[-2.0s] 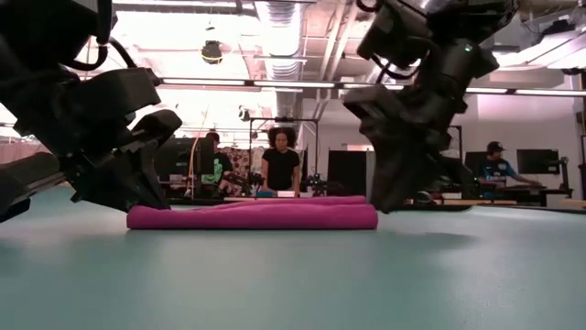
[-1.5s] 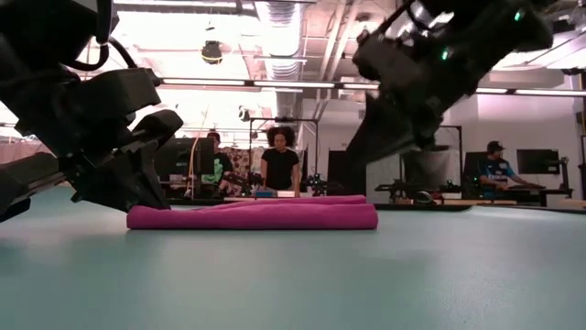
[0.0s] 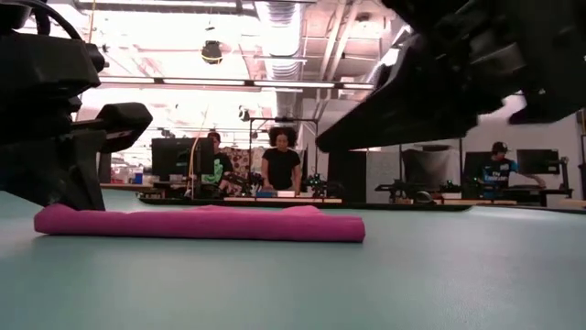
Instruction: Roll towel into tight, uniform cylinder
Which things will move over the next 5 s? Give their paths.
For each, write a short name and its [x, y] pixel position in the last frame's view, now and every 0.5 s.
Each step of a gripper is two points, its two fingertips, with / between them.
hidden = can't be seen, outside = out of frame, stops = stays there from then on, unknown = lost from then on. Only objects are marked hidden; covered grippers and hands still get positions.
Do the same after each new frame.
magenta towel: [202, 223] [202, 223] [202, 223] [202, 221] [200, 218] [193, 217] [203, 207] [210, 205] [212, 203] [215, 203] [218, 203]
robot's left gripper: [75, 252]/[75, 252] [82, 251]/[82, 251] [80, 253]/[80, 253] [78, 254]/[78, 254] [75, 253]/[75, 253] [62, 211]/[62, 211] [85, 192]/[85, 192] [51, 130]/[51, 130] [77, 140]/[77, 140] [83, 204]/[83, 204] [121, 184]/[121, 184]
robot's right gripper: [318, 149]/[317, 148] [307, 188]/[302, 168] [310, 263]/[308, 228] [322, 305]/[324, 279] [326, 283]/[326, 282] [324, 245]/[325, 247] [308, 206]/[311, 209] [313, 204]/[316, 207] [307, 196]/[310, 199] [294, 182]/[296, 185] [298, 187]/[300, 190]

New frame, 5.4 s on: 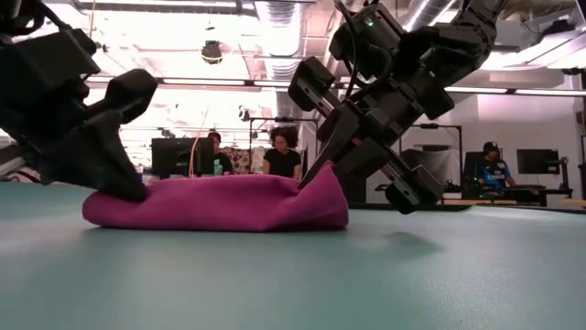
magenta towel: [221, 203] [228, 208] [239, 216] [252, 215] [252, 213] [248, 216] stops
robot's left gripper: [145, 195]/[145, 195] [164, 209]/[164, 209] [168, 216]/[168, 216] [166, 223]/[166, 223] [164, 225]/[164, 225] [170, 222]/[170, 222] [176, 117]/[176, 117] [173, 182]/[173, 182] [175, 207]/[175, 207] [175, 207]/[175, 207] [168, 199]/[168, 199]
robot's right gripper: [295, 186]/[297, 189] [294, 191]/[297, 194] [323, 230]/[336, 242] [323, 219]/[351, 245] [333, 169]/[356, 190] [318, 208]/[330, 217] [325, 230]/[337, 237] [318, 221]/[331, 229] [314, 145]/[324, 155] [310, 164]/[316, 167] [309, 230]/[316, 231]

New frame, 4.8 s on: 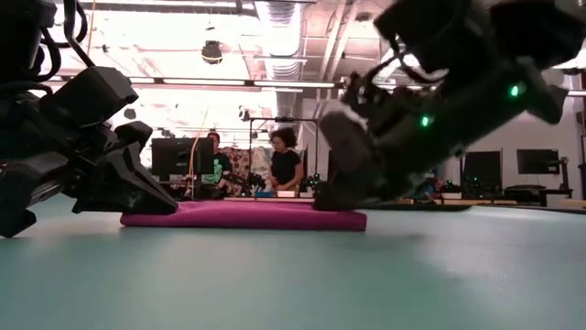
magenta towel: [245, 215] [245, 215] [244, 215] [244, 216] [244, 216] [244, 217] [244, 217] [245, 215] [243, 212] [244, 209] [257, 210]
robot's left gripper: [174, 209]/[174, 209] [178, 159]/[178, 159] [179, 209]/[179, 209] [176, 225]/[176, 225] [175, 241]/[175, 241] [174, 243]/[174, 243] [173, 245]/[173, 245] [172, 245]/[172, 245] [191, 169]/[191, 170] [201, 201]/[201, 201] [195, 236]/[195, 236]
robot's right gripper: [308, 211]/[315, 212] [310, 232]/[317, 233] [309, 231]/[316, 233] [306, 114]/[311, 117] [315, 207]/[308, 182] [330, 257]/[324, 231] [349, 271]/[344, 248] [344, 272]/[343, 265] [353, 275]/[353, 274] [344, 275]/[345, 277] [359, 239]/[361, 242]

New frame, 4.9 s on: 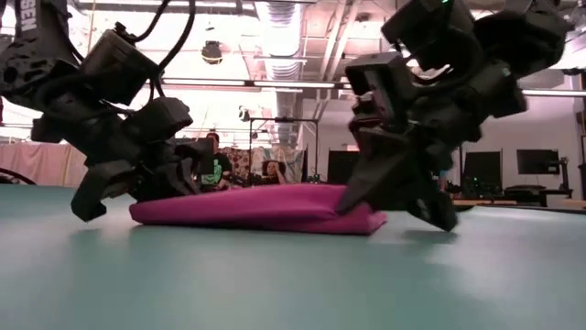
magenta towel: [259, 209] [250, 213] [245, 201] [244, 199] [247, 198] [252, 203] [255, 207] [258, 212] [257, 215] [251, 216] [244, 217]
robot's left gripper: [199, 233]/[199, 233] [168, 247]/[168, 247] [132, 255]/[132, 255] [131, 256]/[131, 256] [140, 225]/[140, 225] [143, 147]/[143, 147] [133, 127]/[133, 127] [185, 186]/[185, 186] [175, 211]/[175, 211] [165, 219]/[165, 219] [158, 225]/[158, 225]
robot's right gripper: [349, 236]/[350, 239] [373, 246]/[375, 249] [370, 194]/[373, 198] [364, 187]/[367, 190] [364, 205]/[367, 208] [364, 208]/[367, 211] [364, 209]/[367, 212] [363, 209]/[366, 212] [345, 203]/[356, 218] [329, 197]/[343, 217] [342, 214]/[353, 227]

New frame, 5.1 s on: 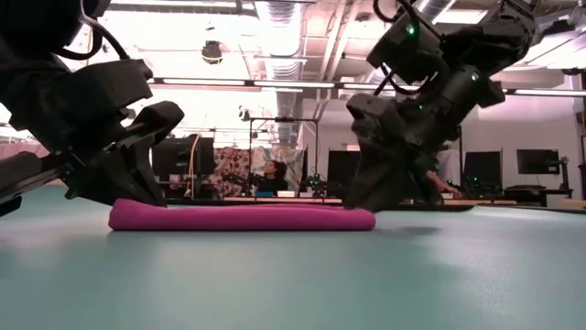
magenta towel: [243, 217] [235, 216] [228, 215] [216, 214] [207, 215] [203, 215] stops
robot's left gripper: [157, 226]/[157, 226] [154, 220]/[154, 220] [153, 219]/[153, 219] [137, 211]/[137, 211] [130, 212]/[130, 212] [130, 212]/[130, 212] [129, 213]/[129, 213] [130, 213]/[130, 213] [145, 183]/[145, 183] [123, 149]/[123, 149] [119, 212]/[119, 212]
robot's right gripper: [338, 207]/[349, 219] [304, 173]/[310, 179] [284, 215]/[290, 217] [294, 228]/[302, 229] [301, 181]/[309, 183] [268, 174]/[276, 176] [262, 198]/[272, 199] [258, 173]/[266, 173] [252, 227]/[261, 226] [254, 232]/[263, 230] [254, 232]/[263, 230]

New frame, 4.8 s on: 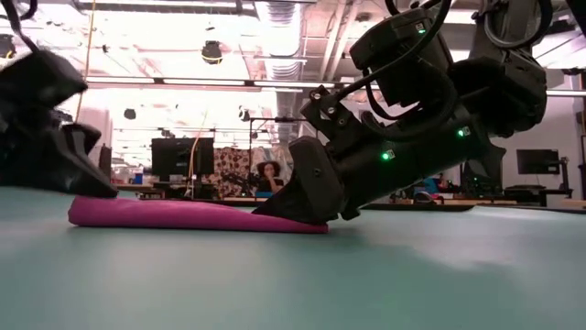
magenta towel: [199, 215] [200, 216] [201, 216] [201, 216] [201, 216] [201, 216] [205, 214] [219, 210] [234, 206] [245, 206] [256, 206]
robot's left gripper: [116, 191]/[116, 191] [105, 232]/[105, 232] [101, 237]/[101, 237] [100, 238]/[100, 238] [105, 240]/[105, 240] [104, 241]/[104, 241] [98, 228]/[98, 228] [119, 187]/[119, 187] [127, 149]/[127, 149] [126, 181]/[126, 181] [156, 199]/[156, 199]
robot's right gripper: [254, 232]/[263, 230] [244, 137]/[251, 139] [259, 187]/[266, 171] [276, 247]/[283, 224] [284, 310]/[289, 276] [281, 297]/[291, 277] [292, 291]/[293, 288] [319, 279]/[321, 281] [319, 265]/[322, 269] [321, 256]/[325, 262] [327, 255]/[331, 260]

